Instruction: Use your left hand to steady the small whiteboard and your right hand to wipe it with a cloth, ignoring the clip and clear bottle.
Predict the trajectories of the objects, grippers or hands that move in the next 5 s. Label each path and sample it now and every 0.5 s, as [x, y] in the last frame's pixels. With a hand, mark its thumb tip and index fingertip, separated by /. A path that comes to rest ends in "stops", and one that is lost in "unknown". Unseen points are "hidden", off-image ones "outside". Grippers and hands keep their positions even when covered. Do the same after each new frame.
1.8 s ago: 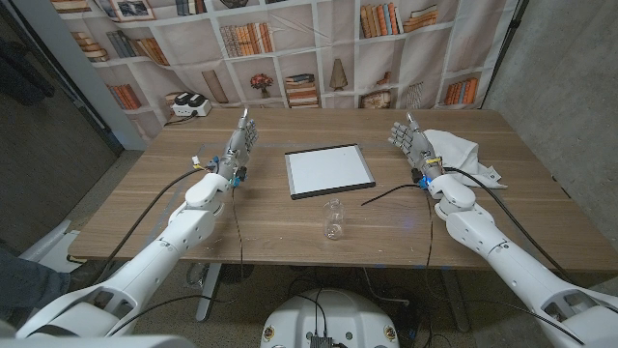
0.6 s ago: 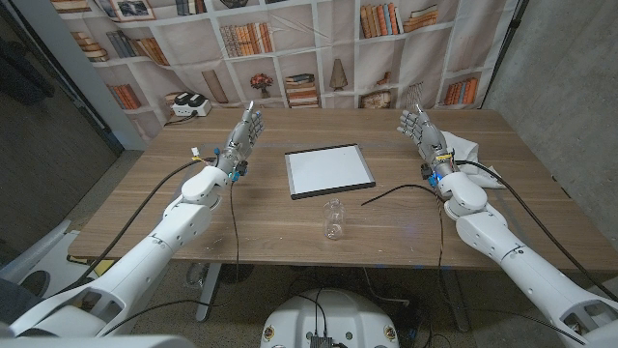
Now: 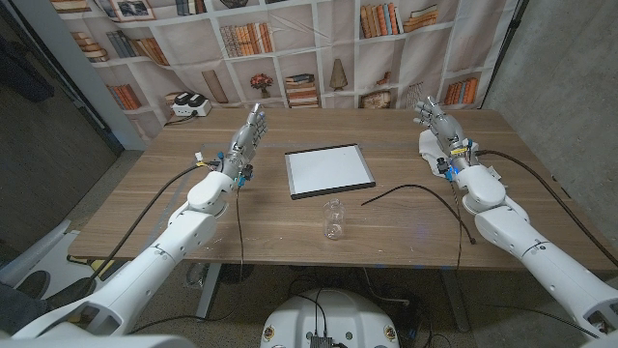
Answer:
right robot hand: [430, 97]/[418, 103] [437, 93]/[432, 99] [439, 92]/[444, 96] [437, 97]/[446, 98] [435, 102]/[449, 99] [434, 110]/[452, 104] [435, 122]/[455, 113] [434, 132]/[455, 121] [434, 140]/[453, 128] [434, 148]/[451, 135] [434, 158]/[450, 142]

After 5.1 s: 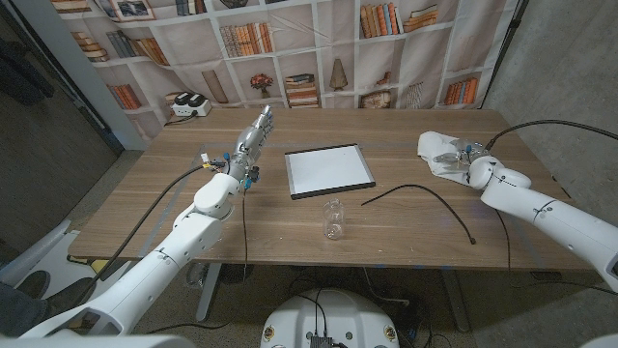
white cloth: [452, 159] [451, 159] [449, 158] [447, 157] [438, 140] [423, 128] [403, 127] [385, 126] [374, 126] [367, 127] [364, 128]
left robot hand: [267, 105]/[271, 112] [267, 105]/[271, 112] [267, 104]/[271, 111] [267, 103]/[271, 110] [267, 103]/[271, 110] [269, 104]/[273, 111] [275, 113]/[273, 115] [282, 123]/[275, 120] [292, 138]/[282, 127] [301, 156]/[294, 139] [293, 164]/[302, 148]
right robot hand: [434, 159]/[450, 143] [442, 159]/[450, 145] [446, 159]/[449, 145] [450, 158]/[448, 144] [446, 141]/[441, 126] [435, 131]/[425, 114] [415, 131]/[405, 113] [398, 131]/[387, 112] [387, 131]/[377, 112] [381, 131]/[370, 113] [377, 133]/[367, 114]

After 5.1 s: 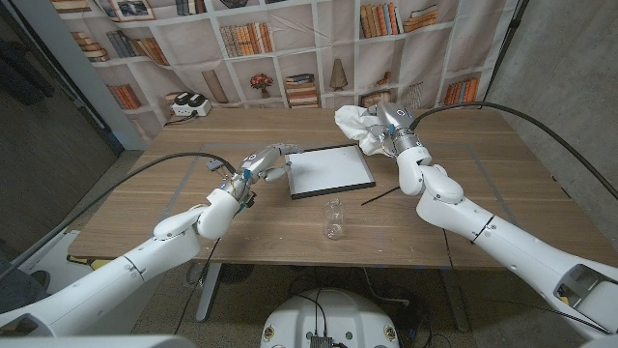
white cloth: [363, 129] [362, 129] [362, 129] [361, 129] [361, 129] [356, 132] [346, 144] [335, 158] [329, 165] [325, 166] [334, 158]
left robot hand: [291, 165]/[303, 150] [290, 171]/[303, 160] [290, 176]/[302, 168] [290, 182]/[301, 176] [292, 189]/[304, 183] [294, 191]/[306, 184] stops
right robot hand: [377, 133]/[366, 114] [376, 133]/[365, 114] [375, 133]/[364, 114] [374, 133]/[363, 114] [374, 133]/[363, 114] [368, 137]/[358, 116] [355, 145]/[345, 127] [343, 155]/[333, 139] [335, 162]/[325, 149] [331, 162]/[320, 151] [337, 155]/[327, 145]

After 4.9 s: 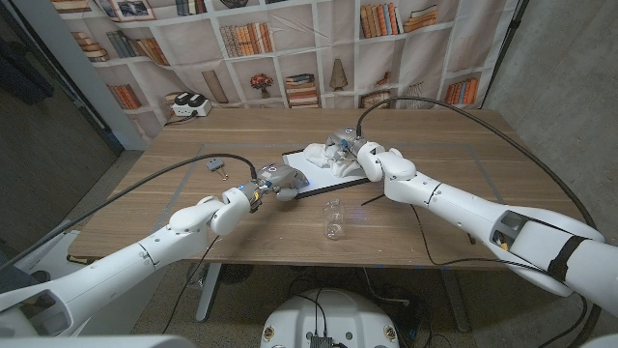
white cloth: [333, 159] [336, 158] [326, 169] [332, 163] [338, 157] [348, 150] [356, 148] [346, 153] [335, 163] stops
right robot hand: [336, 156]/[326, 145] [339, 155]/[329, 145] [328, 164]/[319, 155] [334, 159]/[325, 150] [340, 155]/[331, 145] [351, 149]/[342, 138] [359, 147]/[351, 135] [349, 152]/[341, 142] [337, 161]/[328, 152] stops

